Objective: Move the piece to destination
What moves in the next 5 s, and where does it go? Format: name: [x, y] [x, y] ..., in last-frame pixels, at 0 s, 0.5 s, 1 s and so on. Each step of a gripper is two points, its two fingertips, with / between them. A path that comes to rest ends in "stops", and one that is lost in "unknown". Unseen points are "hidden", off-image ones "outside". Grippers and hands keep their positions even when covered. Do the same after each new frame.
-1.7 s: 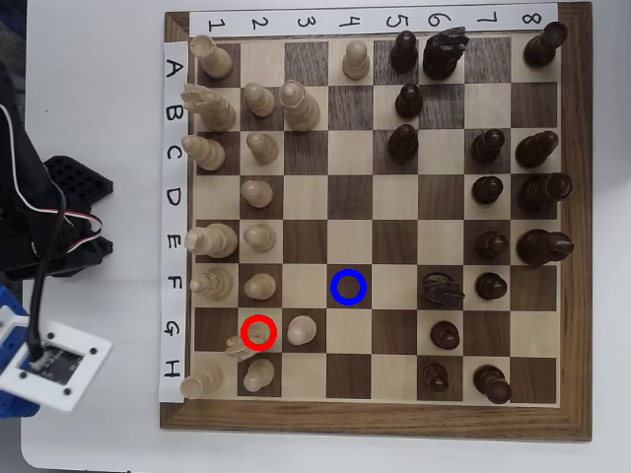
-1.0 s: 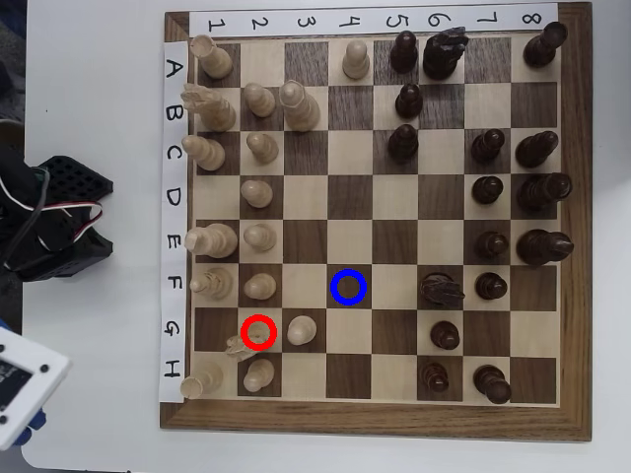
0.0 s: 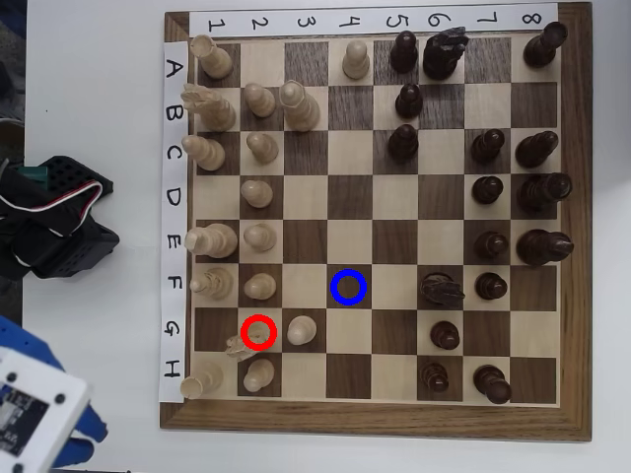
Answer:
gripper: [107, 442]/[107, 442] [144, 418]/[144, 418] [168, 403]/[168, 403] [195, 383]/[195, 384] [211, 365]/[211, 365] [214, 341]/[214, 341] [214, 328]/[214, 328] [219, 323]/[219, 323] [241, 339]/[241, 341] [243, 353]/[247, 377] [245, 337]/[248, 376]

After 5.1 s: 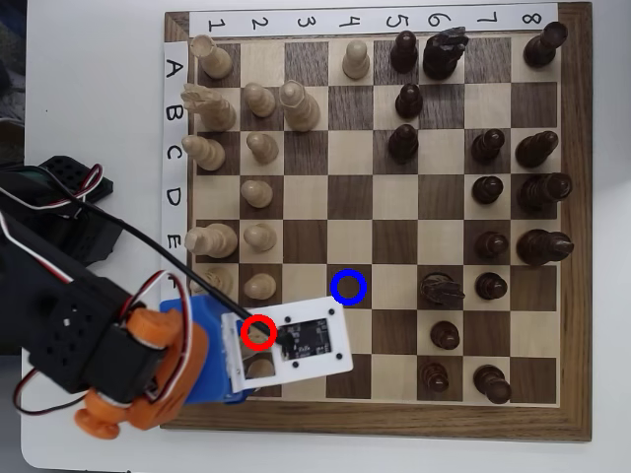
gripper: [247, 334]/[250, 374] [248, 325]/[249, 366] [244, 317]/[245, 356] [254, 322]/[255, 357] [253, 320]/[253, 352] [253, 326]/[253, 342] [250, 324]/[247, 340] [244, 320]/[240, 336] [245, 327]/[241, 344] [247, 323]/[244, 341] [263, 335]/[260, 355]

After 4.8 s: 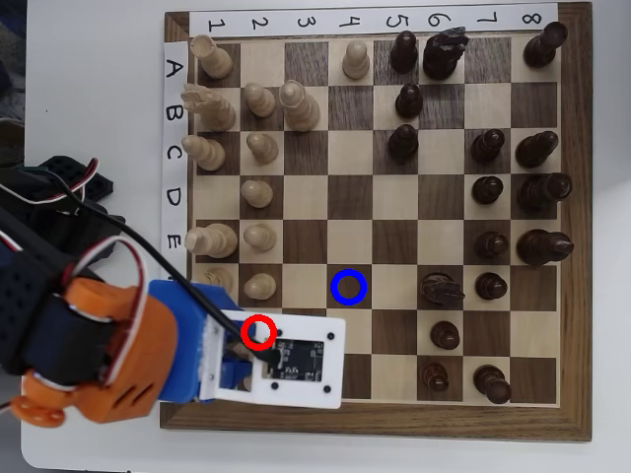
white chess knight: [240, 350] [268, 321] [297, 292] [315, 287] [330, 288] [345, 289] [350, 290] hidden hidden hidden hidden
gripper: [254, 332]/[251, 351] [289, 320]/[287, 342] [325, 275]/[325, 296] [324, 262]/[323, 281] [333, 262]/[331, 280] [359, 269]/[356, 287] [364, 271]/[361, 289] [354, 264]/[350, 281] [332, 252]/[329, 269] [341, 254]/[338, 270] [347, 255]/[343, 271]

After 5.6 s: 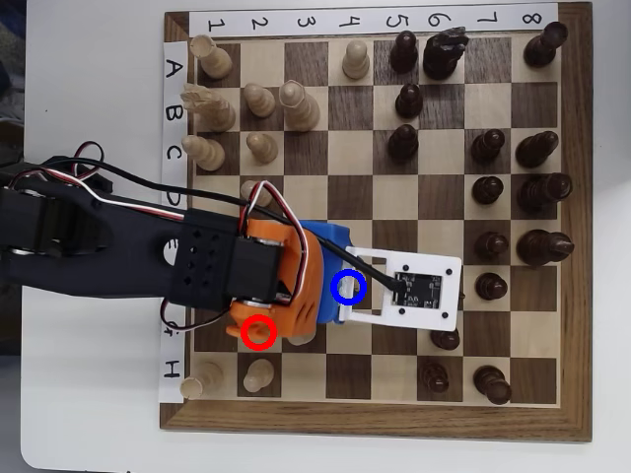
white chess knight: [341, 285] [339, 298] [337, 298] [337, 292] [340, 288] [345, 288] [353, 289] [347, 289] stops
gripper: [357, 271]/[354, 287] [356, 287]/[352, 304] [353, 287]/[350, 303] [354, 272]/[351, 289] [355, 271]/[352, 287] [366, 273]/[363, 290] [368, 275]/[365, 292] [362, 276]/[359, 292] [362, 275]/[356, 320] [323, 276]/[329, 322] [111, 431]/[108, 440]

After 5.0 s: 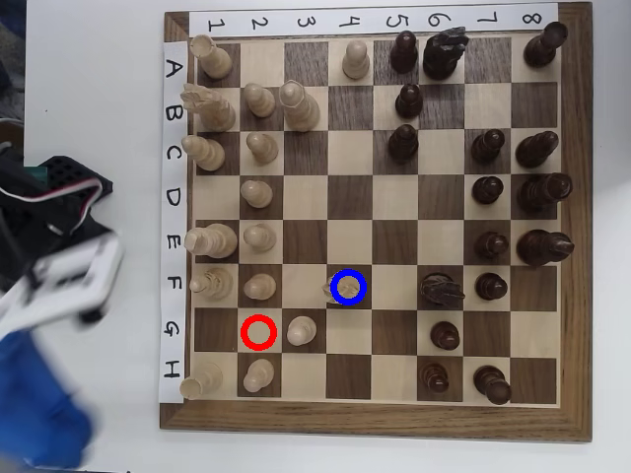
gripper: [111, 431]/[108, 440] [21, 471]/[21, 471] [57, 421]/[57, 421] [69, 402]/[69, 402] [69, 390]/[69, 390] [62, 384]/[62, 384] stops

